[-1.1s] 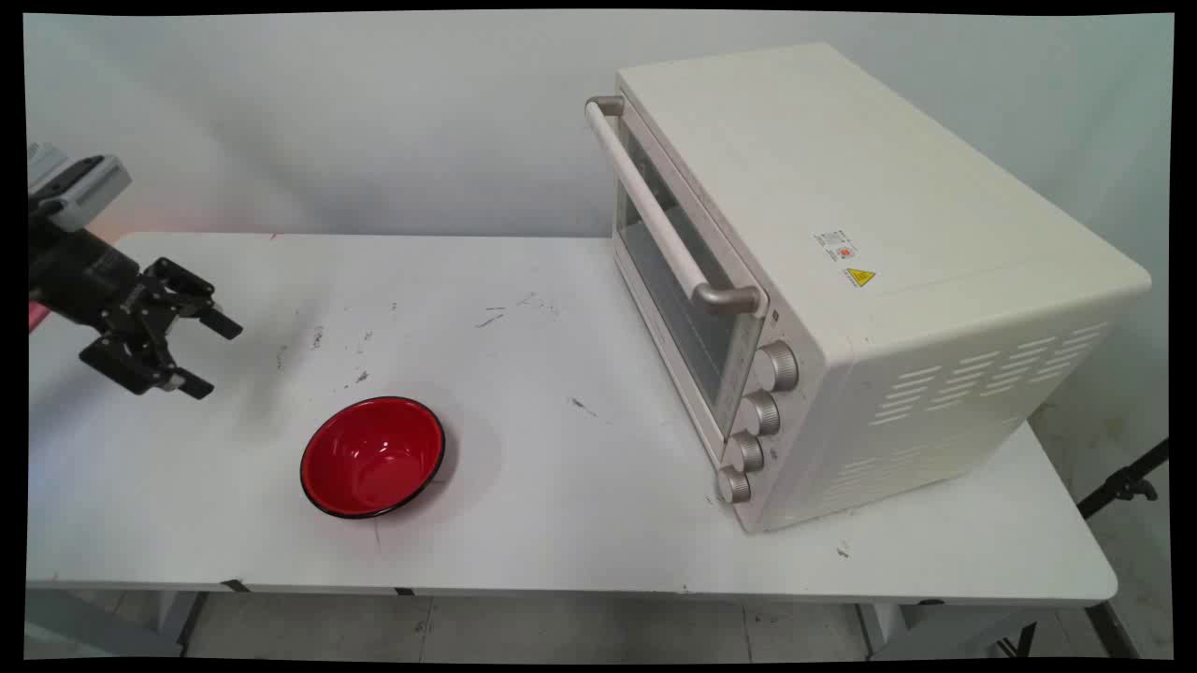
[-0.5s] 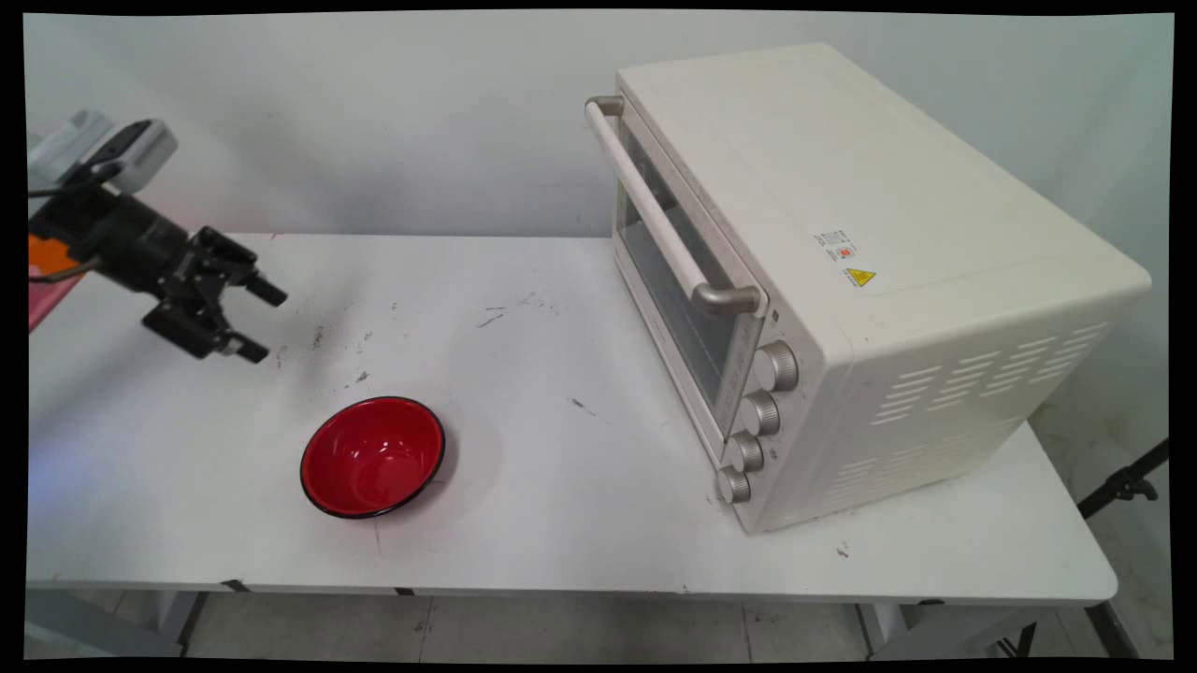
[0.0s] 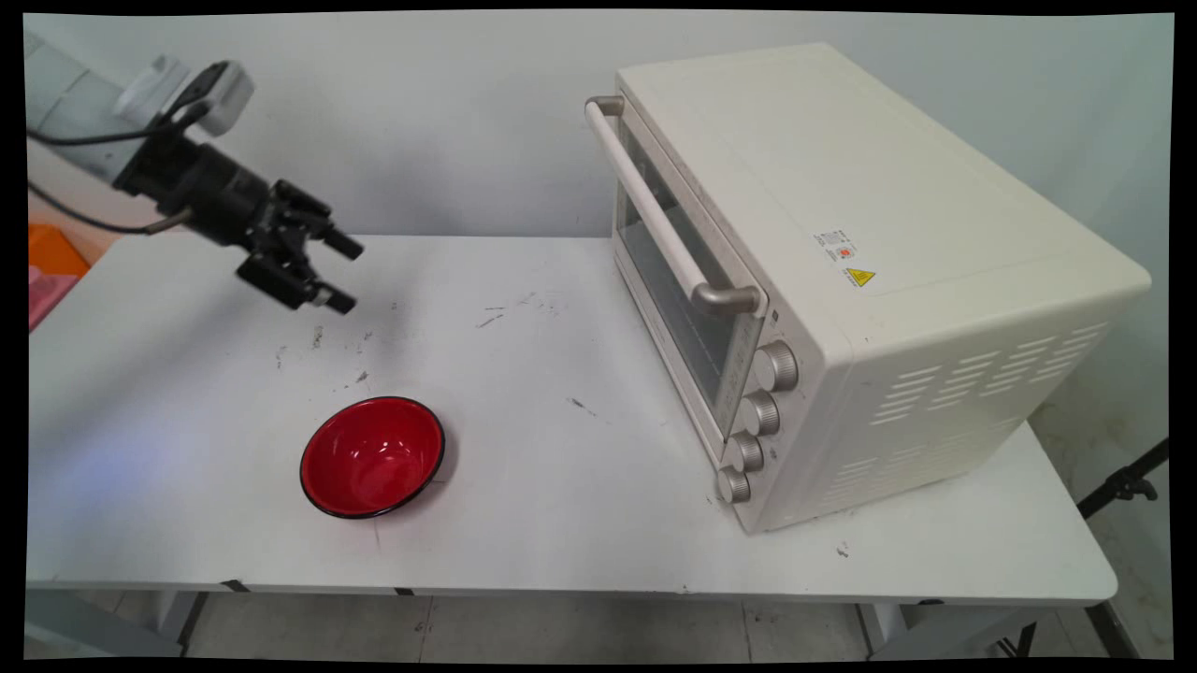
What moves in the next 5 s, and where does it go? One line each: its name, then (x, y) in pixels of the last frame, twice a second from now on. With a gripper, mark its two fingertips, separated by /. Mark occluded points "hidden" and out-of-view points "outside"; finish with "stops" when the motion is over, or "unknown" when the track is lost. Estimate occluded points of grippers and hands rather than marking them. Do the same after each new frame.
toaster oven glass door with handle: (675, 264) (675, 264) (675, 264) (675, 264) (675, 264) (675, 264) (675, 264) (675, 264) (671, 266) (658, 270) (640, 276)
black two-finger gripper: (359, 252)/(352, 307) (426, 199)/(431, 253) (481, 151)/(490, 206) (531, 122)/(550, 177) (580, 98)/(608, 149) (615, 104)/(641, 138) (626, 118)/(654, 151) (639, 141)/(667, 172) (635, 154)/(661, 185) (616, 165)/(640, 194) (595, 182)/(614, 206)

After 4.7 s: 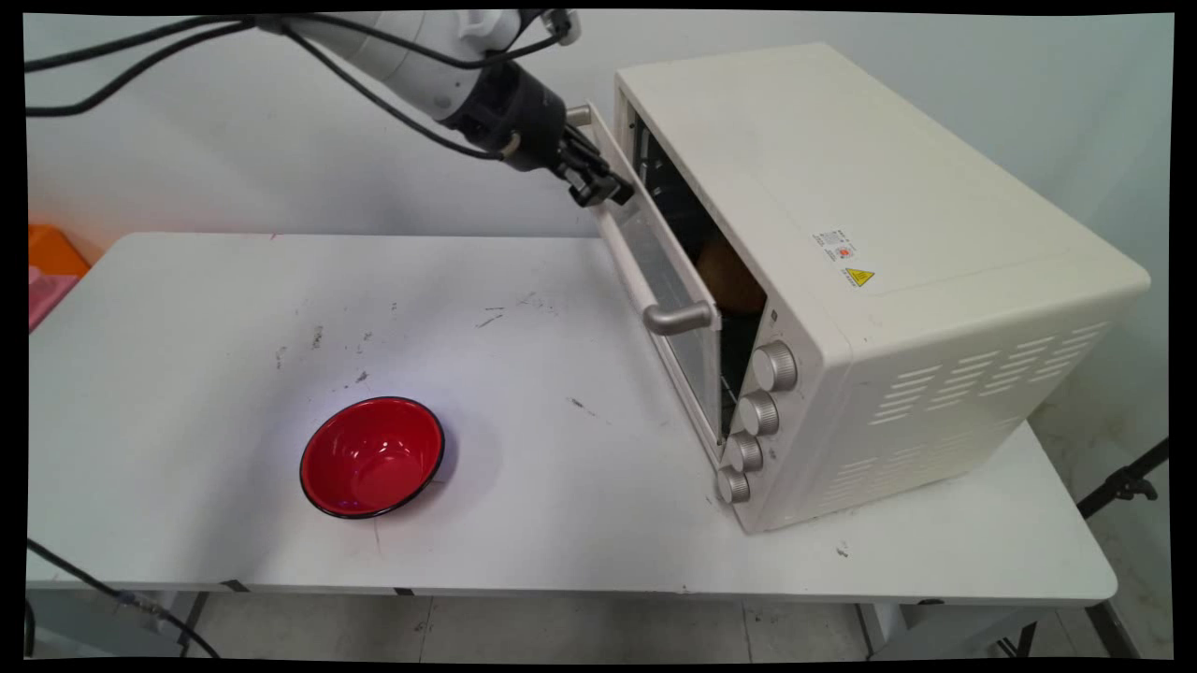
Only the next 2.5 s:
toaster oven glass door with handle: (653, 271) (633, 278) (617, 289) (601, 300) (584, 312) (574, 320)
black two-finger gripper: (608, 170)/(630, 196) (589, 188)/(606, 210) (563, 211)/(578, 233) (536, 235)/(550, 256) (512, 260)/(522, 279) (499, 273)/(507, 290)

